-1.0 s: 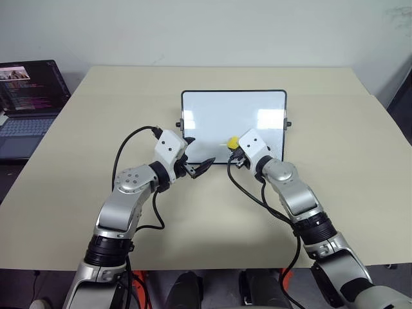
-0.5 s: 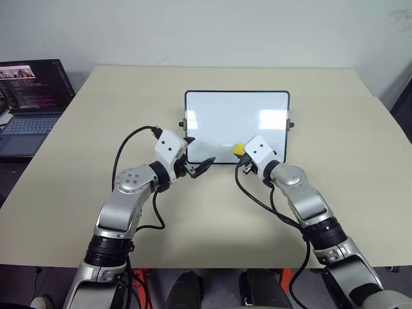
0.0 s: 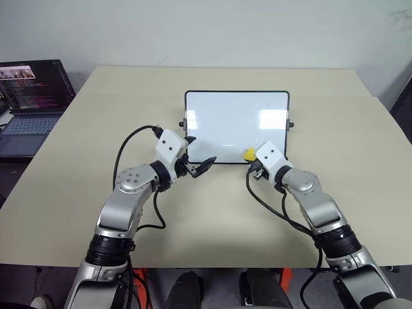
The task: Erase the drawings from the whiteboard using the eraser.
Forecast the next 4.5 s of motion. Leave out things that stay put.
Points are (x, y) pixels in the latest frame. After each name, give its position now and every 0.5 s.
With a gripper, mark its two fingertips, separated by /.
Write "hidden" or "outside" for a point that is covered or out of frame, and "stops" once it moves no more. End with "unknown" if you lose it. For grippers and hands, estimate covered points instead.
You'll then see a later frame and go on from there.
yellow and black eraser: (253, 156) (272, 144) (301, 142) (307, 166) (305, 167) (308, 169) (309, 173) stops
left gripper: (196, 138)/(217, 156) (215, 139)/(234, 162) (238, 148)/(252, 175) (241, 161)/(251, 191) (239, 162)/(250, 192) (237, 161)/(247, 192) (238, 160)/(247, 191) (237, 156)/(247, 187) (224, 143)/(239, 170) (170, 153)/(198, 165)
right gripper: (247, 160)/(260, 151) (265, 148)/(280, 139) (294, 144)/(310, 136) (297, 165)/(315, 162) (295, 165)/(313, 163) (299, 168)/(317, 166) (298, 171)/(321, 169) (294, 169)/(332, 168) (296, 161)/(335, 160) (312, 157)/(346, 156)

